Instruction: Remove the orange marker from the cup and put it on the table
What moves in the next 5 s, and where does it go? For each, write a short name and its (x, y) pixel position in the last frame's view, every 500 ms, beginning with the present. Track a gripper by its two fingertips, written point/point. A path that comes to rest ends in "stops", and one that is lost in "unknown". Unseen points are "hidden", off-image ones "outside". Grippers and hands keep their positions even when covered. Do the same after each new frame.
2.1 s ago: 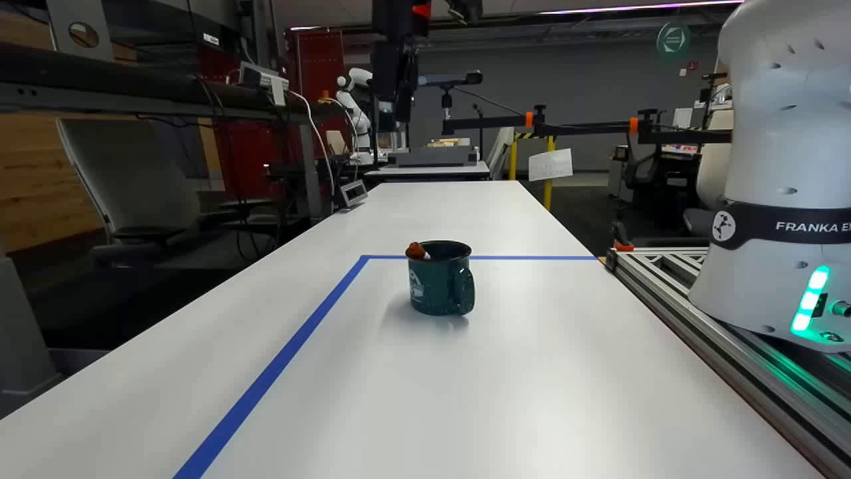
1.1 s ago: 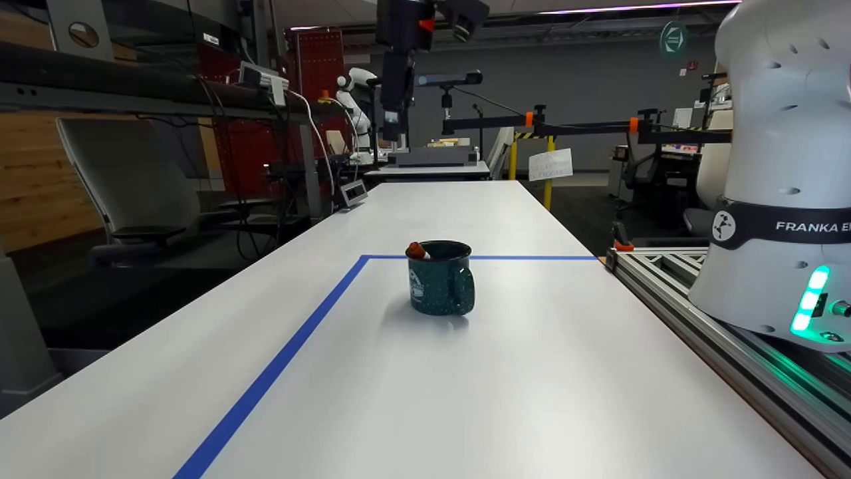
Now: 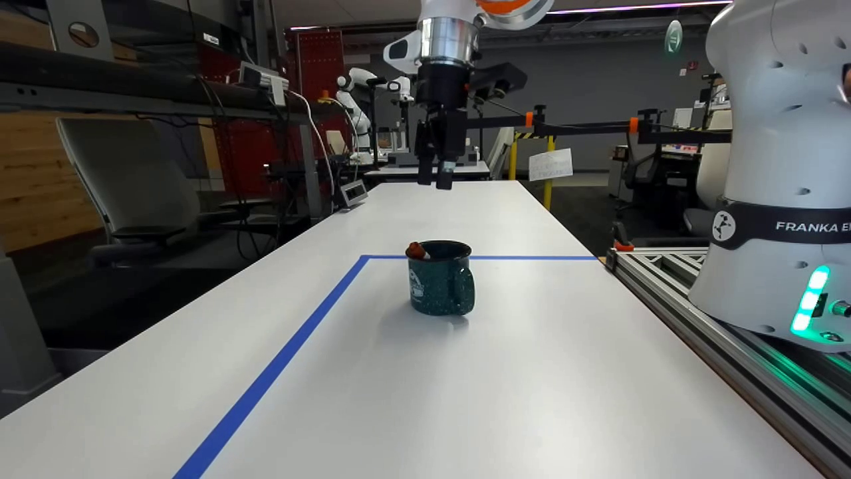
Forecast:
gripper: (424, 186)/(444, 190) (438, 203)/(461, 205) (430, 204)/(452, 204) (425, 218)/(447, 220) (424, 235)/(448, 239) (417, 242)/(439, 249) (411, 247)/(430, 254) (409, 248)/(429, 255) (411, 247)/(430, 255) (420, 249)/(425, 252) (426, 254)/(439, 258)

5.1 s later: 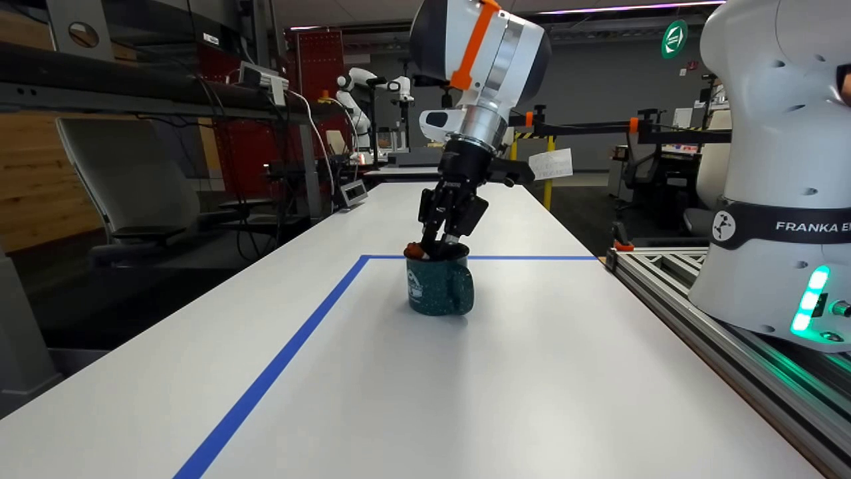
orange marker: (431, 270) (431, 270) (427, 272) (425, 273) (426, 273) (425, 273) (425, 273) (425, 274) (424, 265) (422, 250) (405, 206)
gripper: (425, 253)/(441, 259) (426, 256)/(443, 262) (429, 260)/(431, 261) (430, 261)/(433, 262) (419, 254)/(442, 262) (414, 255)/(443, 264) (421, 265)/(438, 272) (418, 271)/(431, 276) (415, 270)/(421, 272) (416, 252)/(422, 254) (400, 206)/(404, 207)

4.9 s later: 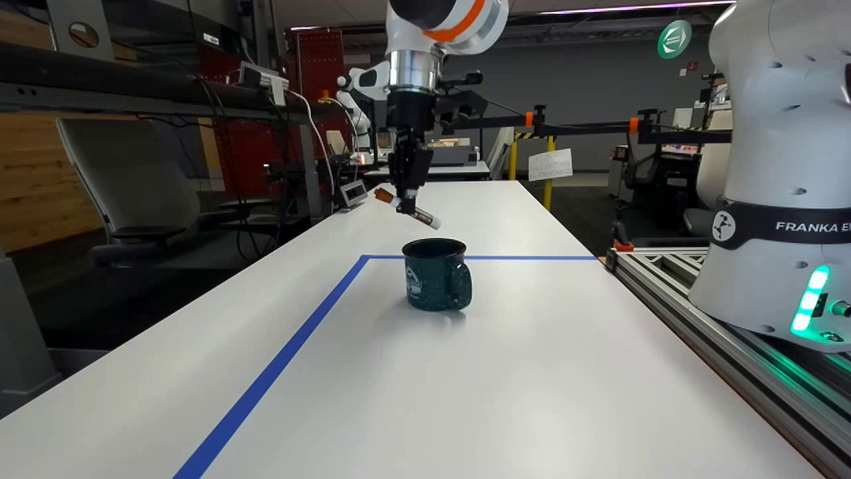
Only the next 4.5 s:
orange marker: (407, 209) (394, 190) (410, 226) (426, 264) (420, 273) stops
gripper: (404, 213)/(408, 214) (390, 190)/(392, 191) (416, 238)/(417, 241) (427, 266)/(429, 269) (420, 263)/(423, 270) (404, 241)/(409, 256) (394, 204)/(397, 217) (422, 172)/(421, 186) (449, 183)/(448, 192) (454, 194)/(456, 198)

